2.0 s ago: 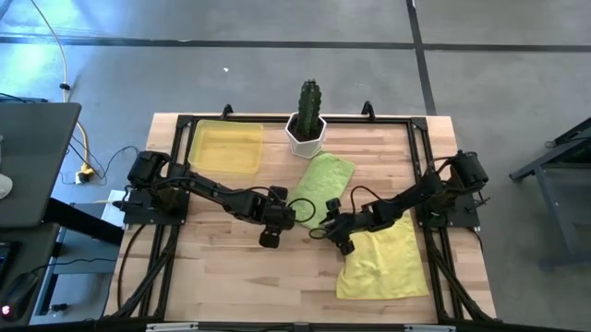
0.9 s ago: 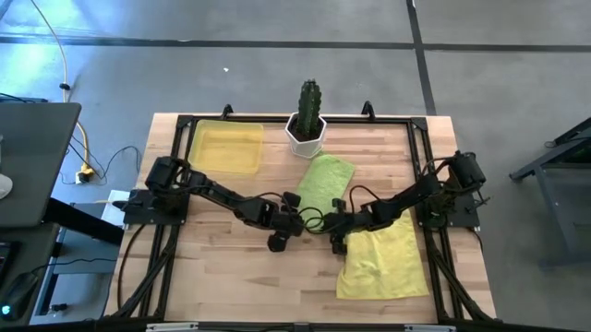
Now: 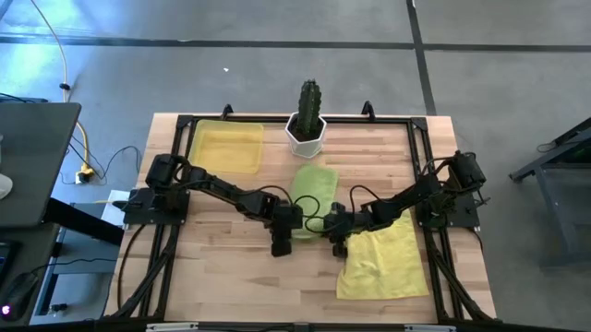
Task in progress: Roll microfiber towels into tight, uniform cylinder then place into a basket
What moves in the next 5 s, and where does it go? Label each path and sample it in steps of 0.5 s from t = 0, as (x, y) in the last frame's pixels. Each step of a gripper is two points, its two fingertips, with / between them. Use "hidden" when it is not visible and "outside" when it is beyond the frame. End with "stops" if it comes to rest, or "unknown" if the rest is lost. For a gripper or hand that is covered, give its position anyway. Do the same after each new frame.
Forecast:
green microfiber towel: (313, 202) (308, 215) (310, 213) (311, 208) (311, 205) stops
robot's left gripper: (288, 239)/(288, 239) (293, 253)/(293, 253) (298, 252)/(298, 252) (295, 233)/(295, 233) (295, 228)/(295, 228) (296, 228)/(296, 228) (297, 227)/(297, 228) (298, 228)/(298, 228) (300, 228)/(300, 228) (300, 220)/(301, 226) (294, 214)/(294, 222)
robot's right gripper: (320, 237)/(320, 237) (322, 253)/(322, 253) (321, 249)/(321, 249) (322, 240)/(322, 240) (325, 234)/(325, 233) (327, 239)/(326, 233) (323, 242)/(322, 235) (325, 238)/(324, 227) (331, 237)/(330, 227) (330, 233)/(330, 228) (329, 231)/(329, 231)

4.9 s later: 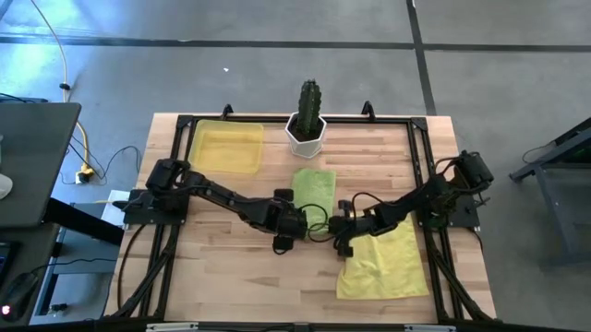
green microfiber towel: (312, 203) (319, 202) (319, 202) (314, 206) (301, 218) (295, 215) (294, 209) (294, 208) (294, 211) stops
robot's left gripper: (294, 213)/(293, 221) (295, 227)/(294, 235) (297, 221)/(296, 229) (294, 226)/(294, 232) (286, 255)/(286, 256) (287, 251)/(287, 251) (282, 238)/(282, 239) (282, 238)/(282, 239) (281, 242)/(281, 242) (281, 246)/(282, 247) (286, 234)/(286, 236)
robot's right gripper: (329, 231)/(329, 231) (329, 234)/(329, 234) (328, 233)/(328, 233) (328, 233)/(328, 232) (328, 235)/(328, 231) (328, 240)/(327, 234) (322, 240)/(320, 234) (317, 239)/(313, 229) (314, 233)/(313, 230) (315, 241)/(315, 240) (317, 236)/(317, 236)

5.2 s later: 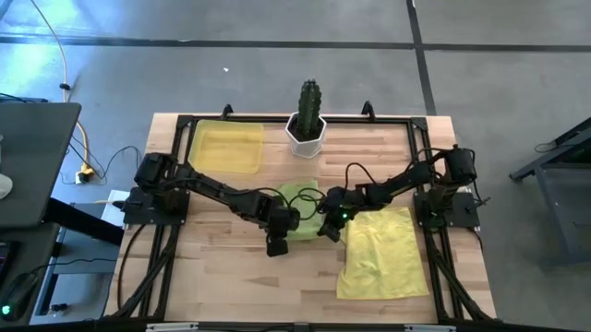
robot's left gripper: (285, 232)/(285, 234) (277, 234)/(277, 241) (295, 237)/(294, 248) (289, 232)/(287, 242) (286, 236)/(285, 242) (288, 236)/(288, 237) (289, 237)/(289, 239) (291, 237)/(291, 238) (291, 238)/(291, 239) (290, 237)/(290, 240) (291, 241)/(291, 248)
robot's right gripper: (317, 234)/(317, 234) (318, 234)/(318, 234) (318, 234)/(318, 234) (318, 234)/(318, 234) (319, 234)/(318, 230) (322, 245)/(319, 239) (317, 234)/(315, 228) stops

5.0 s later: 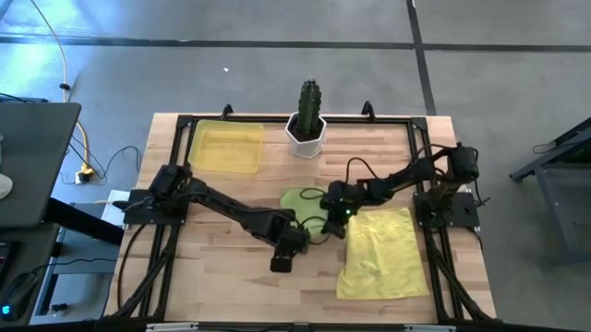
green microfiber towel: (305, 212) (306, 209) (306, 208) (306, 209) (306, 213) (306, 213) (306, 213) (306, 213) (306, 215) (306, 221) (307, 227)
robot's left gripper: (291, 241)/(291, 248) (296, 233)/(295, 240) (294, 221)/(294, 228) (291, 231)/(291, 237) (290, 232)/(291, 238) (290, 232)/(291, 238) (290, 232)/(291, 238) (291, 232)/(291, 238) (291, 234)/(291, 240) (291, 240)/(292, 246) (288, 238)/(288, 244)

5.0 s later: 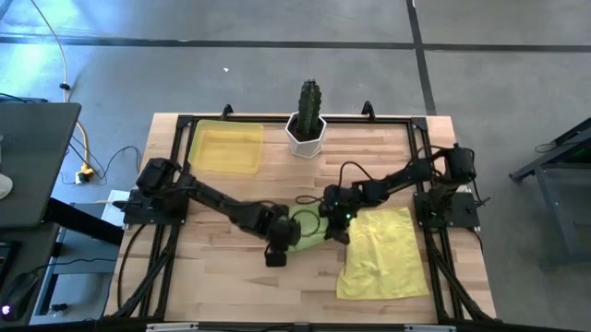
robot's left gripper: (288, 238)/(288, 244) (294, 238)/(293, 248) (294, 235)/(294, 246) (291, 250)/(291, 253) (291, 248)/(291, 248) (292, 248)/(292, 248) (291, 253)/(292, 253) (287, 250)/(287, 253) (290, 251)/(289, 256) (297, 241)/(296, 249) (300, 239)/(299, 249)

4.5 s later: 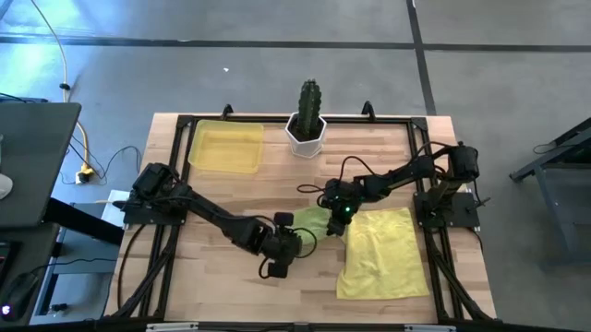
robot's left gripper: (297, 241)/(296, 249) (300, 239)/(299, 249) (297, 234)/(296, 243) (293, 237)/(292, 246) (292, 238)/(292, 247) (293, 235)/(293, 243) (292, 238)/(293, 247) (294, 240)/(295, 248) (291, 230)/(292, 239) (299, 225)/(299, 235) (308, 230)/(308, 240)
robot's right gripper: (327, 234)/(327, 234) (327, 234)/(327, 234) (327, 233)/(327, 233) (326, 234)/(326, 231) (331, 242)/(327, 236) (327, 241)/(323, 231) (326, 230)/(322, 218) (325, 226)/(324, 220) (327, 231)/(327, 231) (331, 232)/(331, 232) (332, 232)/(332, 231)

